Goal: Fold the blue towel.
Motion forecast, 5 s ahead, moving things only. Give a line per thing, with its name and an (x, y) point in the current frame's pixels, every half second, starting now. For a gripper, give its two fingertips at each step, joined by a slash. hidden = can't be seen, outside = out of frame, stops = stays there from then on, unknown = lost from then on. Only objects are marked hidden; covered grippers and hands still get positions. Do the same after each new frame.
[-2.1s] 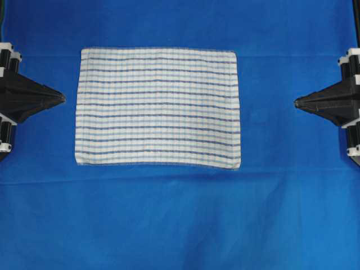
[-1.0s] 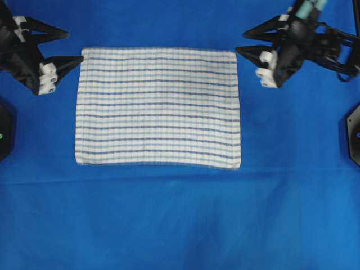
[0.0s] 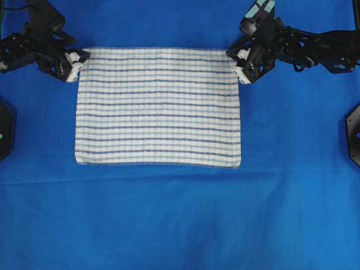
blue-striped white towel: (158, 107) (158, 106) (158, 105) (158, 113) (158, 125) (158, 134) stops
robot's left gripper: (78, 41)/(91, 55) (88, 50)/(90, 53) (84, 45)/(86, 48) (87, 58)/(89, 62) (84, 111)/(84, 116) (79, 139)/(79, 144) (79, 130)/(77, 154) (81, 105)/(83, 131) (87, 97)/(92, 122) (90, 96)/(96, 116) (92, 105)/(92, 107)
robot's right gripper: (226, 56)/(236, 42) (228, 55)/(234, 46) (228, 48)/(235, 39) (228, 60)/(233, 49) (232, 121)/(233, 108) (236, 147)/(236, 133) (236, 156)/(237, 127) (232, 126)/(239, 95) (231, 117)/(241, 89) (230, 116)/(240, 90) (233, 108)/(237, 98)

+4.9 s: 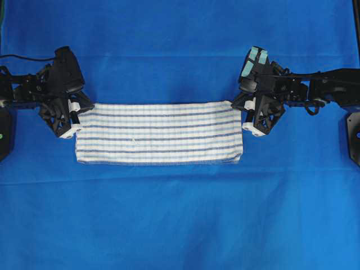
blue-striped white towel: (159, 134) (159, 131) (161, 92) (162, 96) (171, 85) (190, 76) (210, 80) (234, 90) (225, 95) (208, 100) (193, 103)
robot's left gripper: (92, 105)/(93, 107) (90, 102)/(91, 104) (77, 86)/(77, 89) (74, 88)/(74, 91) (111, 125)/(111, 128) (178, 158)/(177, 161) (221, 163)/(221, 166) (252, 169)/(252, 172) (198, 171)/(198, 174) (190, 170)/(190, 173) (172, 148)/(173, 176)
robot's right gripper: (233, 108)/(237, 98) (232, 103)/(235, 93) (243, 85)/(246, 73) (244, 80)/(247, 67) (226, 28)/(232, 17) outside outside (238, 6)/outside (198, 18)/(204, 8) (189, 19)/(194, 8) (188, 14)/outside

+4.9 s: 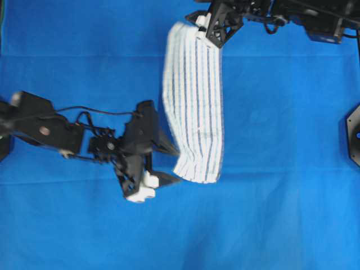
blue-striped white towel: (194, 103) (191, 105) (191, 105) (191, 105) (191, 105) (191, 105) (191, 104) (190, 98) (189, 84) (189, 88) (188, 108)
robot's left gripper: (180, 154)/(181, 182) (145, 111)/(144, 142) (112, 73)/(113, 106) (118, 62)/(122, 95) (151, 22)/(166, 54) (161, 15)/(178, 41) (165, 19)/(177, 37) (175, 29)/(176, 31) (175, 6)/(177, 8) (175, 18)/(176, 21) (168, 73)/(168, 77)
robot's right gripper: (184, 21)/outside (210, 34)/(223, 2) (247, 90)/(252, 55) (241, 82)/(248, 47) (218, 40)/(235, 10) (212, 39)/(229, 15) (213, 40)/(224, 24) (215, 36)/(221, 27) (216, 16)/(222, 7) (215, 24)/(222, 14) (217, 85)/(220, 73)

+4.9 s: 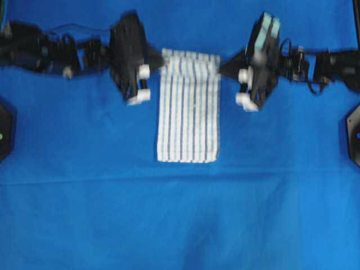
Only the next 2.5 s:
blue-striped white towel: (188, 107) (188, 112) (188, 117) (187, 121) stops
robot's left gripper: (168, 60)/(169, 63) (165, 114)/(165, 118) (166, 133)/(166, 136) (166, 126)/(165, 141) (159, 113)/(156, 147) (114, 90)/(111, 131)
robot's right gripper: (218, 75)/(222, 63) (216, 117)/(217, 104) (216, 132)/(216, 120) (213, 144)/(215, 118) (216, 147)/(216, 112) (266, 126)/(265, 84)

